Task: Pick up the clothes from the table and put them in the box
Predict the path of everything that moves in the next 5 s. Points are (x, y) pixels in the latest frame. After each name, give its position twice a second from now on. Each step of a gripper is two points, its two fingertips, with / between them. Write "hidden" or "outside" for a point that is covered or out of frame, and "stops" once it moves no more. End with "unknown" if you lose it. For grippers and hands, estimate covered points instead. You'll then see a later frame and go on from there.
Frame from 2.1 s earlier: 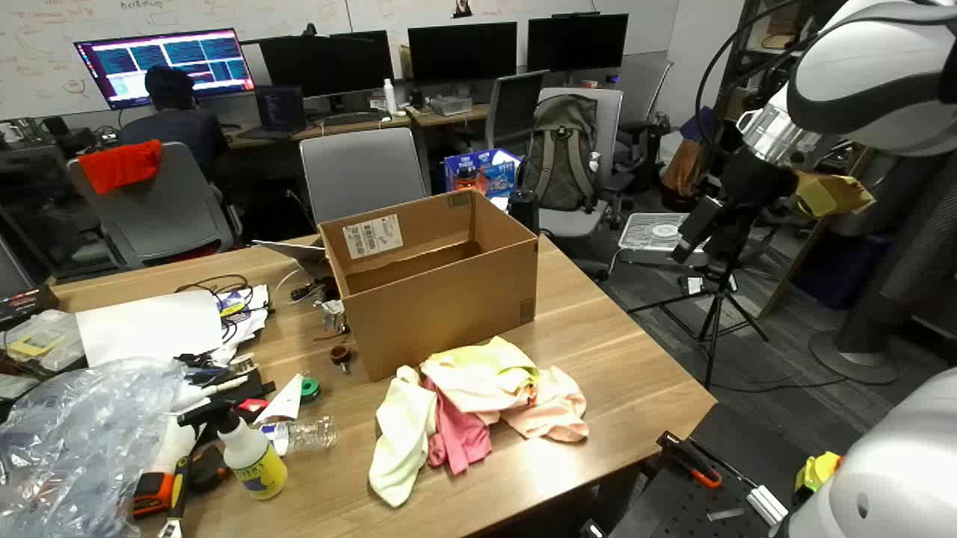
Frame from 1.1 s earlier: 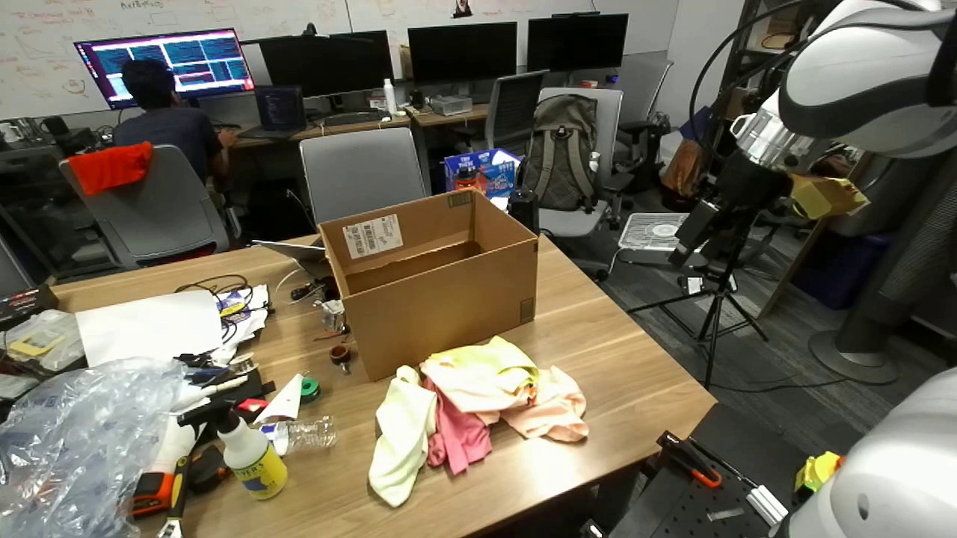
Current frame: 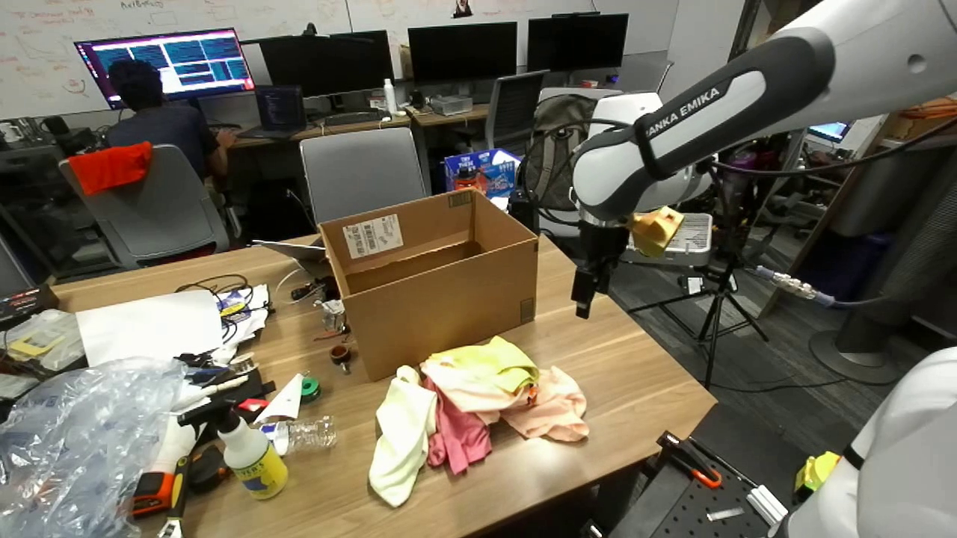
yellow cloth: (490, 365) (490, 365) (490, 365) (490, 365) (490, 365) (490, 365) (490, 365) (492, 366) (492, 365) (488, 350) (483, 325)
gripper: (603, 293)/(586, 316) (575, 293)/(557, 316) (551, 316)/(531, 339) (531, 334)/(510, 357) (533, 337)/(512, 359) (530, 351)/(509, 372) (522, 360)/(502, 382) (518, 353)/(499, 374) (511, 358)/(502, 366) (504, 345)/(502, 348) (501, 307)/(499, 309)

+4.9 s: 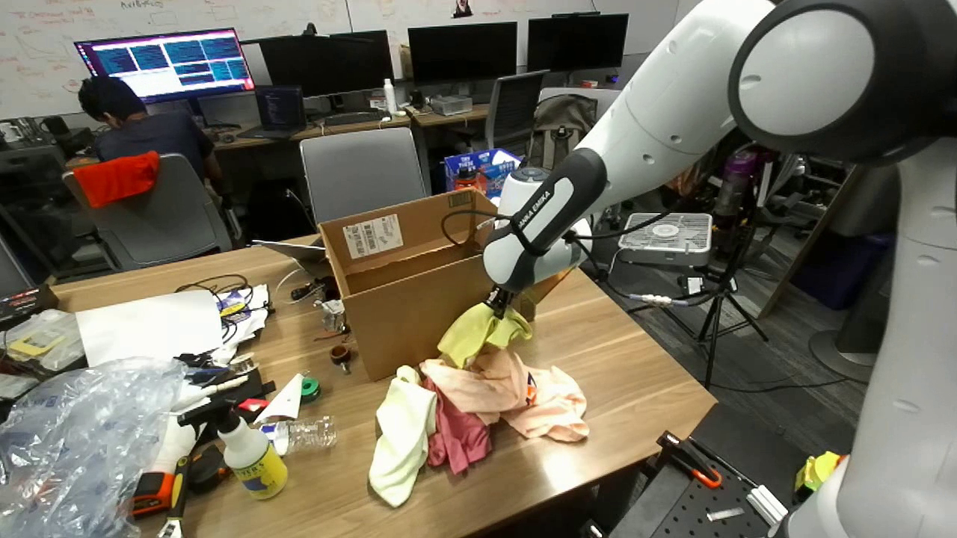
yellow cloth: (483, 332) (480, 278) (476, 230) (463, 226) (448, 241) (453, 249) (476, 256) hidden hidden hidden hidden
gripper: (502, 314)/(499, 316) (500, 250)/(497, 253) (497, 202)/(494, 205) (482, 194)/(479, 197) (461, 208)/(459, 212) (465, 221)/(463, 224) (477, 219)/(468, 234) (487, 212)/(465, 241) (525, 220)/(501, 248) (567, 255)/(539, 282) (571, 308)/(543, 333)

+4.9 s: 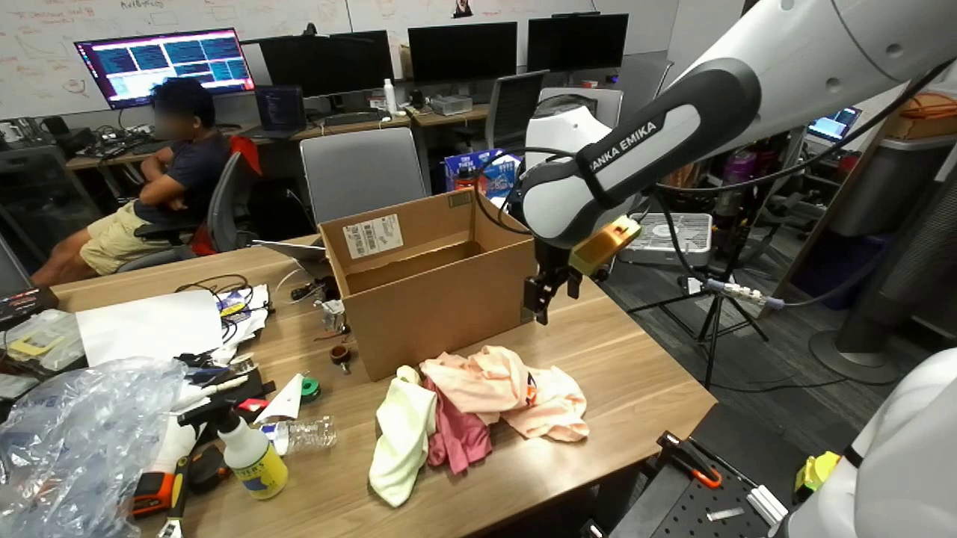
peach cloth: (510, 393) (510, 393) (510, 393) (510, 393) (510, 393) (510, 393) (510, 393) (510, 392) (511, 389) (511, 386) (513, 359)
gripper: (572, 296)/(544, 321) (563, 338)/(539, 363) (540, 370)/(520, 401) (530, 371)/(513, 404) (525, 365)/(508, 397) (518, 366)/(500, 397) (525, 372)/(507, 403) (529, 381)/(511, 411) (531, 389)/(518, 411) (527, 387)/(524, 390) (523, 337)/(522, 338)

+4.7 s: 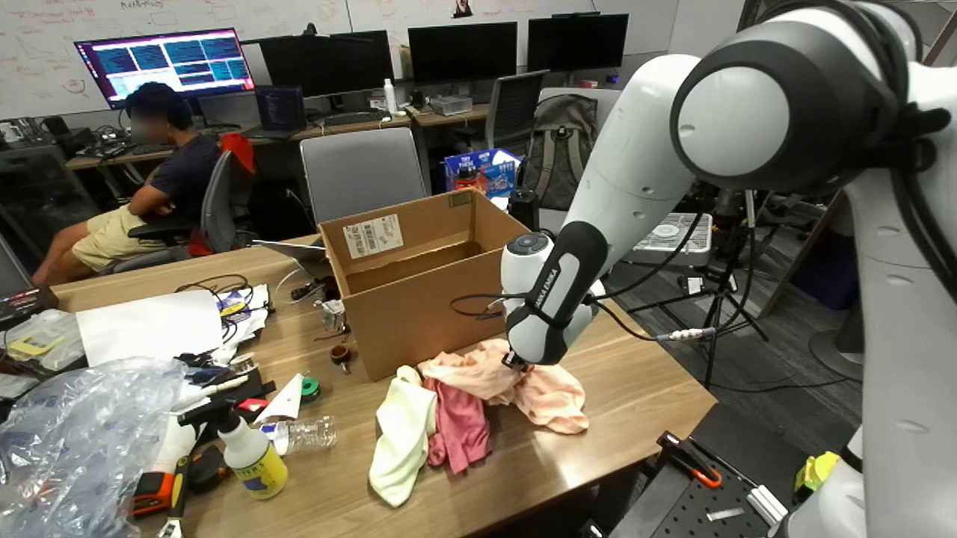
peach cloth: (511, 384) (515, 336) (519, 288) (496, 245) (474, 202) (453, 164) (454, 200) (455, 229) hidden hidden hidden
gripper: (524, 368)/(522, 370) (524, 305)/(523, 307) (520, 232)/(518, 233) (505, 165)/(503, 167) (477, 117)/(475, 119) (460, 71)/(457, 73) (453, 90)/(451, 92) (464, 114)/(449, 128) (496, 123)/(469, 149) (532, 178)/(506, 203) (562, 231)/(537, 257)

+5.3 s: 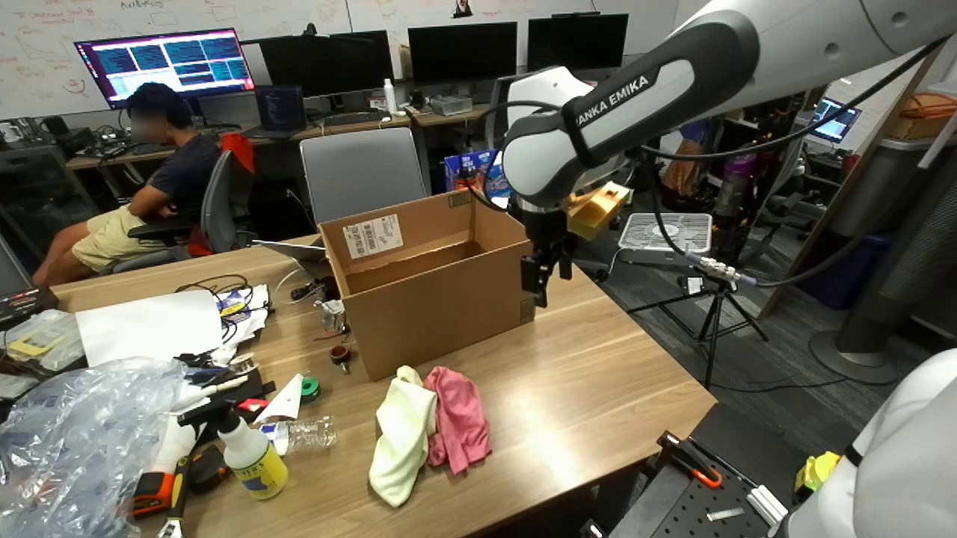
gripper: (566, 277)/(544, 303) (550, 329)/(534, 359) (518, 350)/(505, 383) (499, 368)/(488, 402) (482, 370)/(470, 404) (474, 373)/(462, 406) (472, 394)/(463, 429) (460, 396)/(451, 431) (463, 385)/(457, 419) (471, 396)/(467, 430) (474, 399)/(471, 434)

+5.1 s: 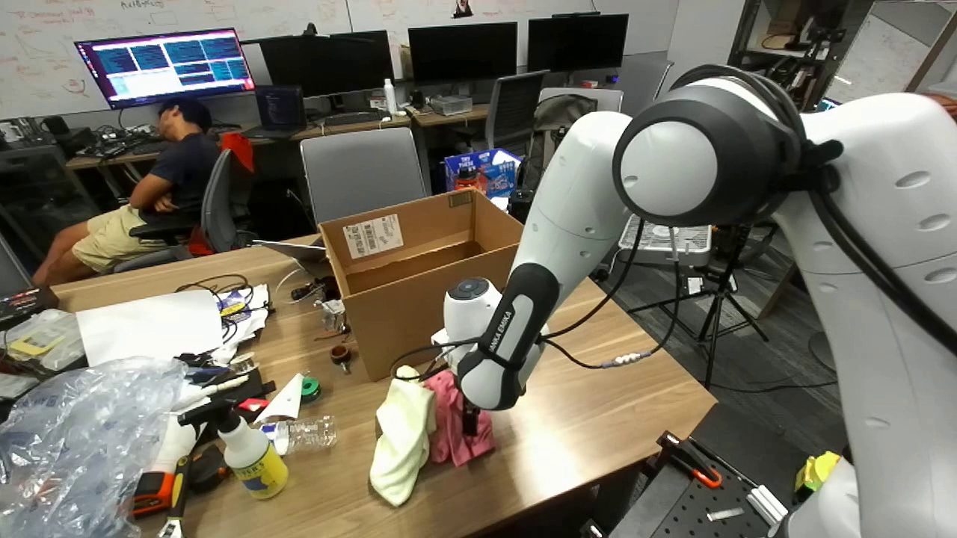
pink cloth: (458, 418) (459, 415) (458, 402) (460, 351) (466, 293) (456, 251) (444, 234) (439, 231) (441, 243) (453, 275) (452, 272)
gripper: (474, 399)/(472, 433) (479, 402)/(477, 425) (476, 397)/(476, 402) (474, 340)/(473, 344) (481, 266)/(479, 270) (476, 217)/(473, 222) (456, 200)/(453, 205) (449, 189)/(446, 194) (458, 191)/(455, 195) (473, 195)/(460, 213) (481, 195)/(459, 224)

